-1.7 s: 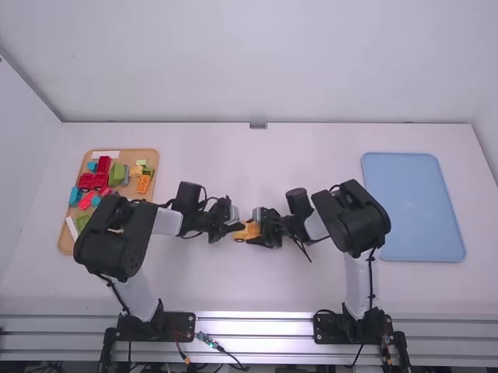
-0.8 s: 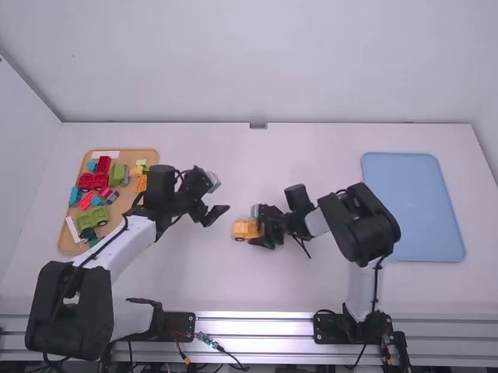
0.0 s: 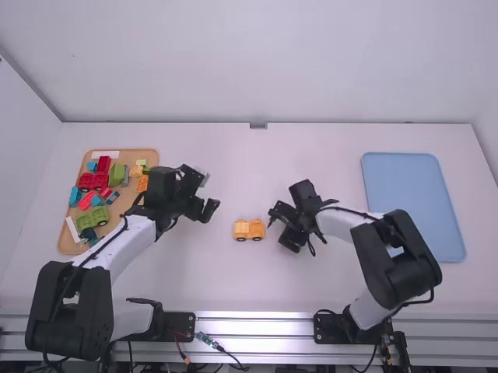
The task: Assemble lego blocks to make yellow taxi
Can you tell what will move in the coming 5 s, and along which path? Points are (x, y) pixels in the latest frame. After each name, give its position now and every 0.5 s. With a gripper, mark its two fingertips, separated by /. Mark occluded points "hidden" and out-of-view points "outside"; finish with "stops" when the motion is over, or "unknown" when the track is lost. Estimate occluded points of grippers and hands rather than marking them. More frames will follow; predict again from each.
robot's left gripper: (194, 187)/(219, 202) (141, 167)/(173, 168) (113, 158)/(141, 147) (123, 156)/(147, 144) (134, 159)/(155, 143) (126, 181)/(138, 157) (131, 183)/(138, 165) (133, 186)/(139, 173) stops
robot's right gripper: (284, 243)/(297, 217) (301, 228)/(321, 205) (296, 198)/(325, 179) (295, 195)/(325, 176) (292, 190)/(322, 172) (292, 191)/(322, 173) stops

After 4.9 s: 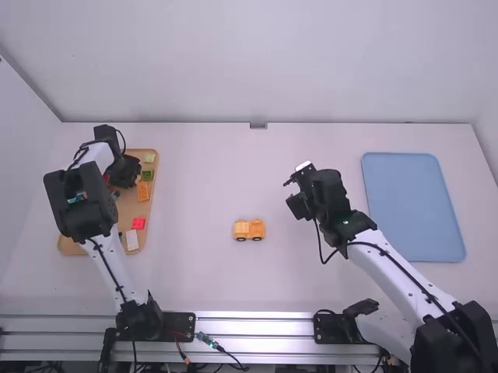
small yellow block: (135, 176) (136, 176) (135, 174) (132, 170) (164, 174) (214, 181) (235, 195) (239, 198) (240, 195) (240, 191) (240, 187)
large green block with grey base: hidden hidden hidden (115, 176) (120, 174) (126, 171) stops
robot's left gripper: (134, 184)/(138, 176) (135, 184)/(139, 175) (136, 183)/(140, 175) (129, 175)/(132, 168) (139, 152)/(143, 145) (212, 177)/(216, 180) (239, 196)/(241, 203) (243, 197)/(244, 206) (244, 187)/(245, 196) stops
robot's right gripper: (293, 195)/(322, 176) (293, 195)/(322, 177) (293, 194)/(322, 176) (283, 192)/(311, 173) (273, 174)/(298, 160) (256, 183)/(268, 163) (252, 204)/(251, 179) (248, 207)/(244, 180) (246, 197)/(245, 178) (246, 195)/(244, 178) (245, 193)/(244, 179)

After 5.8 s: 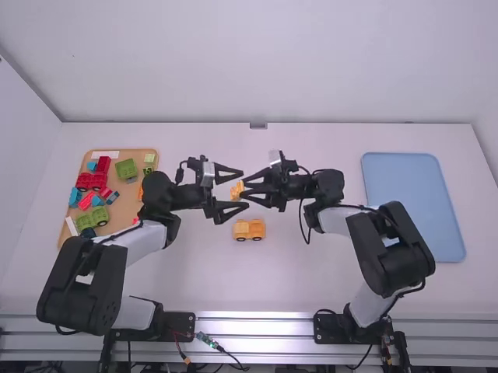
small yellow block: (237, 190) (256, 173) (272, 191) (279, 204) (287, 217) (291, 226) stops
robot's left gripper: (243, 174)/(247, 204) (236, 176)/(243, 200) (227, 173)/(238, 193) (220, 168)/(233, 188) (217, 163)/(230, 185) stops
robot's right gripper: (241, 193)/(240, 184) (257, 174)/(258, 167) (266, 187)/(272, 184) (290, 207)/(298, 202) (289, 227)/(297, 224) (291, 219)/(299, 221) (296, 220)/(301, 227) (292, 221)/(294, 228) (294, 223)/(296, 231) (291, 216)/(299, 239) (288, 211)/(300, 237)

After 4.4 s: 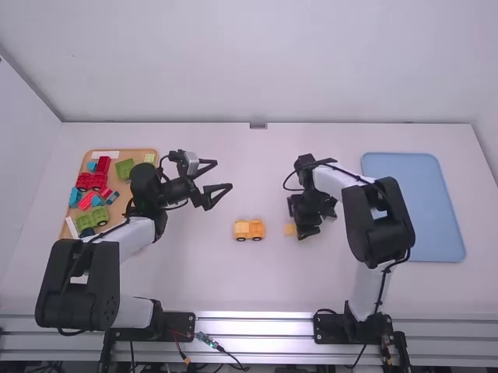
robot's left gripper: (217, 163)/(230, 184) (217, 163)/(230, 184) (217, 163)/(230, 184) (217, 163)/(230, 184) (214, 162)/(230, 182) (220, 168)/(232, 196) (222, 172)/(232, 201) (224, 188)/(231, 218) (239, 202)/(241, 234) (241, 207)/(244, 237) (242, 207)/(244, 237)
robot's right gripper: (292, 216)/(300, 237) (289, 212)/(300, 238) (289, 211)/(309, 235) (270, 190)/(295, 189) (287, 203)/(302, 183) (297, 210)/(286, 180) (297, 217)/(292, 185) (290, 229)/(290, 196) (288, 234)/(289, 202) (289, 233)/(291, 209) (289, 233)/(290, 218)

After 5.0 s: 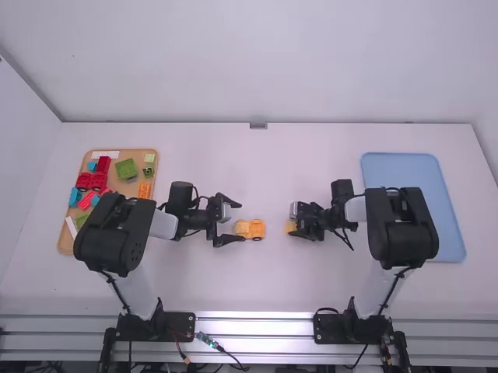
small yellow block: (291, 228) (289, 227) (279, 224) (267, 221) (258, 219) (256, 220) (254, 221) (256, 218) (257, 220) stops
robot's left gripper: (242, 207)/(244, 237) (246, 211)/(247, 241) (248, 210)/(249, 239) (250, 216)/(251, 234) (250, 215)/(251, 231) (250, 213)/(251, 230) (250, 216)/(250, 232) stops
robot's right gripper: (289, 233)/(290, 218) (290, 230)/(290, 223) (279, 228)/(278, 221) (266, 226)/(265, 219) (255, 223)/(255, 215) (257, 225)/(257, 218) (256, 227)/(256, 220) (257, 222)/(258, 214) (258, 223)/(259, 215) (258, 225)/(259, 217) (257, 227)/(258, 219)

